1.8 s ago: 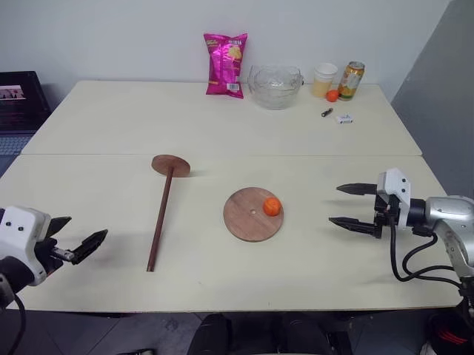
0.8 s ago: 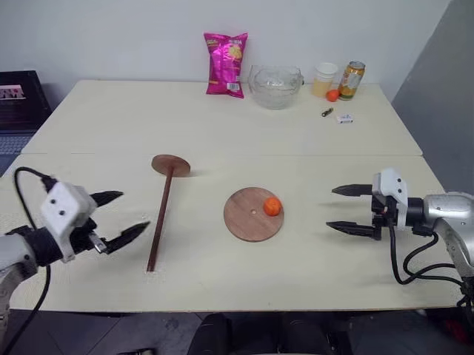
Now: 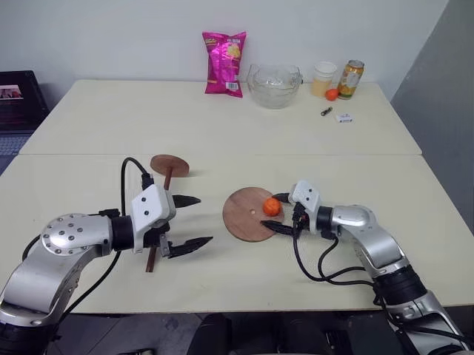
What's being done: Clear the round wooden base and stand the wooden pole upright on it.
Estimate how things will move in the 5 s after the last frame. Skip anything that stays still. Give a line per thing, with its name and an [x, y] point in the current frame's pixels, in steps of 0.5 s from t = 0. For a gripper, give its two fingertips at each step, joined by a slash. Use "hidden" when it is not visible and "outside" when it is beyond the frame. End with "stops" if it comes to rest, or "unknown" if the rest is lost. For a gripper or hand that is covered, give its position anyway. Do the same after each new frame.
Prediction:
small orange: [272, 206] [273, 203] [366, 172] [378, 182] hidden [385, 186] stops
wooden pole with disc top: [164, 201] [164, 201] [164, 201] [164, 201] [164, 201] [164, 201] [164, 201] [164, 201] [163, 201] [172, 176] [188, 135]
left gripper: [201, 200]/[213, 237] [207, 199]/[220, 234] [244, 181]/[257, 219] [251, 176]/[264, 212] [195, 168]/[218, 194] [154, 179]/[170, 189] [160, 194]/[168, 196] [168, 200]/[178, 204] [168, 205]/[174, 208] [178, 185]/[182, 188] [195, 149]/[199, 152]
right gripper: [270, 197]/[260, 222] [273, 197]/[268, 207] [367, 171]/[359, 174] [376, 177]/[366, 183] [362, 162]/[342, 178] [313, 175]/[301, 207] [279, 206]/[275, 246] [273, 212]/[269, 253] [274, 213]/[270, 255] [277, 211]/[274, 253] [282, 207]/[280, 250]

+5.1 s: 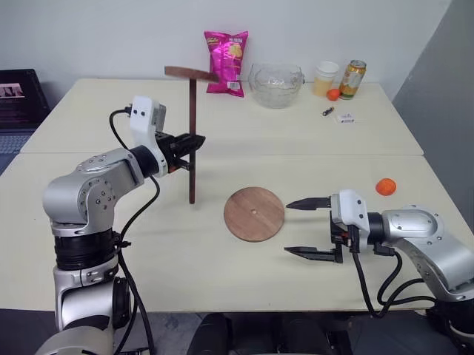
wooden pole with disc top: [193, 120] [223, 126] [254, 133] [263, 138] [260, 141] [259, 141] [261, 143] stops
left gripper: [201, 135]/[206, 138] [231, 144]/[236, 147] [261, 153]/[266, 157] [270, 158]/[275, 163] [266, 161]/[271, 166] [266, 160]/[271, 165] [268, 162]/[273, 167] [269, 163]/[274, 169] [264, 160]/[270, 166] [266, 164]/[271, 169] [266, 164]/[271, 169]
right gripper: [285, 206]/[284, 248] [296, 204]/[290, 243] [306, 201]/[296, 238] [310, 201]/[298, 236] stops

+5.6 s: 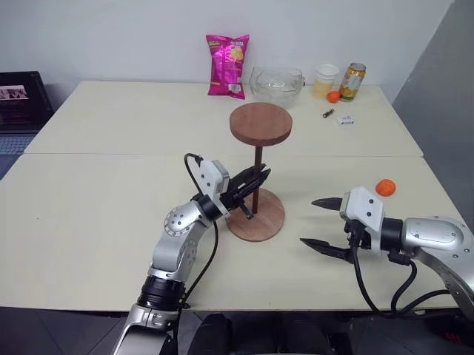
left gripper: [266, 164]/[271, 169] [262, 166]/[268, 172] [263, 169]/[268, 174] [254, 177]/[264, 187] [248, 184]/[260, 198] [230, 189]/[239, 206] [172, 199]/[183, 216] [162, 200]/[174, 214] [151, 202]/[166, 213] [163, 205]/[179, 215] [163, 197]/[180, 206]
right gripper: [311, 203]/[299, 239] [310, 203]/[298, 237] [310, 201]/[296, 235] [309, 201]/[296, 235] [309, 201]/[296, 235] [312, 200]/[299, 235] [320, 196]/[310, 231] [322, 190]/[308, 220] [324, 183]/[305, 209] [329, 191]/[310, 212] [330, 190]/[312, 212]

